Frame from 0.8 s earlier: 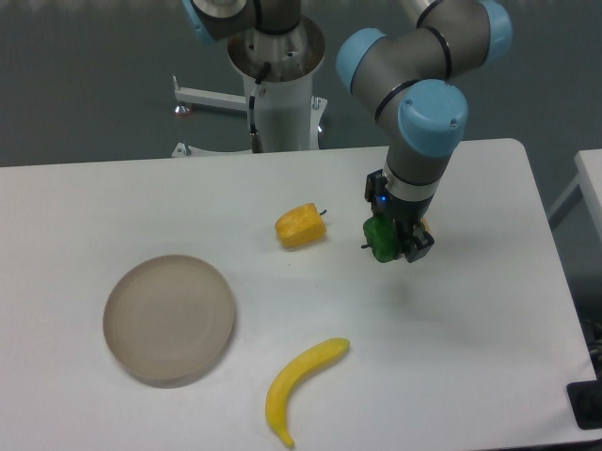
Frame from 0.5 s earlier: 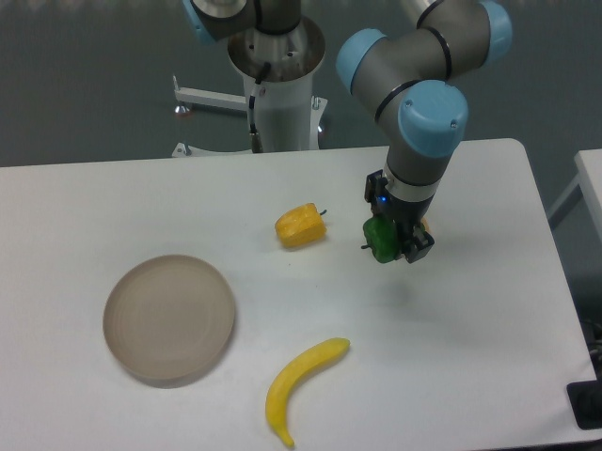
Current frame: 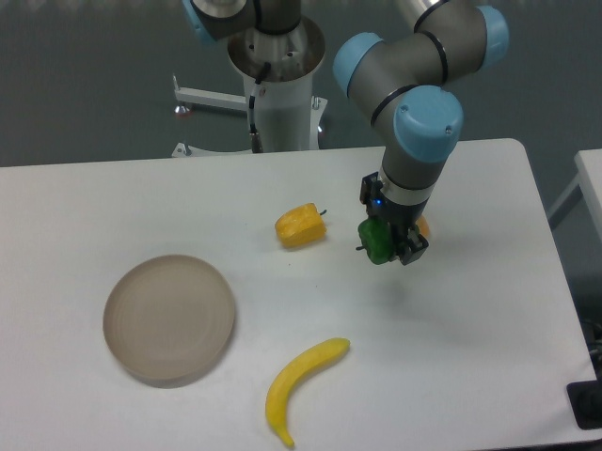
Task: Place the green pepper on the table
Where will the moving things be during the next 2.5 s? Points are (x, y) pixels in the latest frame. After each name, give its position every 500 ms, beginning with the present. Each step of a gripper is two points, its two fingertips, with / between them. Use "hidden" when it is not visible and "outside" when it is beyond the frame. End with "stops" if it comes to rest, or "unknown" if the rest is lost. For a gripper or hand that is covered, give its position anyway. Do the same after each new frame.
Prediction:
green pepper: (379, 240) (327, 256) (298, 269) (296, 274) stops
gripper: (388, 249)/(380, 238) (331, 260)/(324, 250) (302, 283)/(290, 266) (311, 295)/(285, 255) (357, 279)/(329, 238) (389, 256)/(363, 212)

